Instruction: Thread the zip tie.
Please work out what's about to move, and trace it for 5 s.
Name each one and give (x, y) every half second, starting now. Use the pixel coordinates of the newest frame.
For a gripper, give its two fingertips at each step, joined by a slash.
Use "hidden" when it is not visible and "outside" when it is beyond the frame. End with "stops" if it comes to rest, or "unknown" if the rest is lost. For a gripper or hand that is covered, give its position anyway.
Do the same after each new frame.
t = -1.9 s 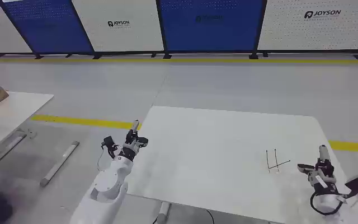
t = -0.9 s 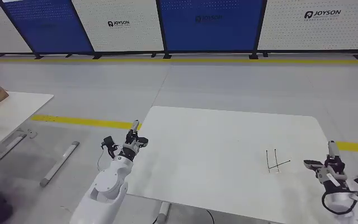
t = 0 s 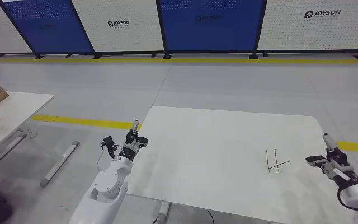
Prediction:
robot's left gripper: (144, 138)/(137, 119) (155, 137)/(151, 120) stops
robot's right gripper: (326, 135)/(310, 157) (326, 135)/(310, 157) (331, 127)/(314, 150) (320, 138)/(318, 164) (326, 137)/(324, 158) (313, 134)/(317, 156) (302, 137)/(313, 161) (289, 147)/(301, 165) (285, 150)/(300, 166) (281, 155)/(296, 168) (280, 153)/(294, 167)

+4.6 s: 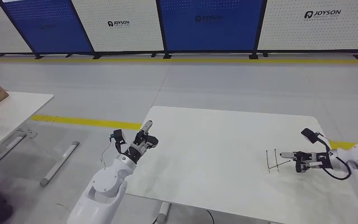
black zip tie: (280, 165) (280, 165) (280, 165) (280, 165) (279, 166) (279, 167) (281, 165) (281, 161) (273, 158) (256, 152) (244, 146)
robot's left gripper: (155, 137)/(151, 120) (155, 137)/(151, 120) (155, 137)/(151, 120) (155, 137)/(151, 120) (155, 137)/(151, 120) (155, 137)/(151, 120) (155, 137)/(151, 120) (155, 137)/(151, 120) (155, 137)/(151, 119) (166, 129)/(165, 113) (172, 131)/(171, 115)
robot's right gripper: (281, 155)/(296, 168) (281, 153)/(295, 167) (283, 157)/(291, 165) (284, 159)/(290, 166) (284, 158)/(289, 164) (286, 162)/(287, 162) (289, 158)/(289, 158) (290, 155)/(290, 155) (280, 150)/(280, 150) (265, 146)/(265, 146) (261, 140)/(260, 140)

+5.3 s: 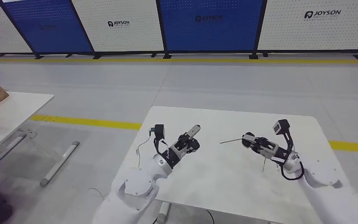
black zip tie: (232, 141) (231, 140) (225, 137) (223, 138) (218, 139) (217, 139) stops
robot's left gripper: (196, 140)/(199, 125) (199, 142)/(204, 127) (206, 147)/(216, 133) (210, 148)/(217, 130) (209, 145)/(215, 127) (213, 147)/(217, 126) (213, 147)/(217, 126) (212, 146)/(216, 124) (215, 144)/(218, 126) (220, 136)/(220, 136) (220, 137)/(220, 137)
robot's right gripper: (242, 136)/(242, 136) (241, 135)/(241, 135) (236, 134)/(236, 134) (231, 135)/(231, 135) (228, 135)/(228, 136) (229, 134)/(229, 134) (225, 136)/(225, 136) stops

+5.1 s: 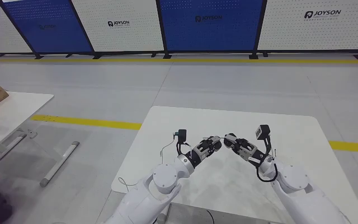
black zip tie: (215, 138) (214, 138) (215, 138) (213, 139) (211, 140) (199, 137) (186, 134) (189, 138) (196, 143) (196, 139) (189, 128)
robot's left gripper: (220, 137)/(220, 136) (216, 142)/(220, 129) (220, 135)/(220, 135) (220, 136)/(220, 136) (213, 139)/(213, 138) (208, 135)/(208, 135) (188, 132)/(188, 131) (189, 130)/(189, 130) (200, 142)/(200, 142) (198, 132)/(198, 132) (192, 125)/(192, 125)
robot's right gripper: (225, 136)/(225, 136) (225, 136)/(225, 136) (225, 136)/(225, 136) (226, 133)/(223, 141) (247, 127)/(236, 143) stops

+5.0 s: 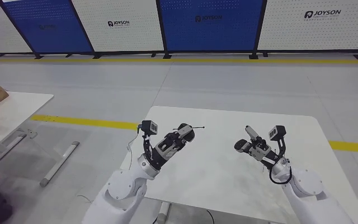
black zip tie: (189, 128) (200, 141) (200, 133) (199, 129) (207, 142) (215, 149) (220, 153) (222, 155) stops
robot's left gripper: (192, 125)/(192, 125) (203, 138)/(203, 138) (207, 126)/(207, 126) (201, 124)/(201, 123) (212, 143)/(212, 142) (216, 146)/(217, 146) (223, 149)/(223, 149) (227, 156)/(227, 156) stops
robot's right gripper: (247, 127)/(236, 143) (247, 127)/(236, 143) (247, 127)/(236, 143) (247, 127)/(236, 143) (247, 127)/(236, 143) (247, 127)/(236, 143) (247, 127)/(236, 143) (247, 127)/(236, 143) (254, 127)/(254, 141) (258, 124)/(266, 140) (260, 132)/(286, 142)

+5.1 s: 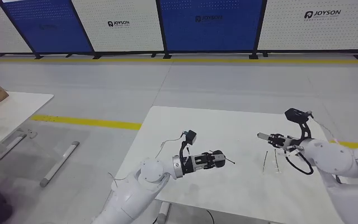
robot's right gripper: (258, 135)/(285, 143) (251, 136)/(279, 141) (251, 148)/(281, 149) (251, 151)/(281, 152) (253, 152)/(283, 155) (257, 154)/(283, 157) (261, 159)/(281, 161) (261, 161)/(276, 163) (261, 161)/(274, 163) (259, 163)/(270, 164) (265, 162)/(265, 162)

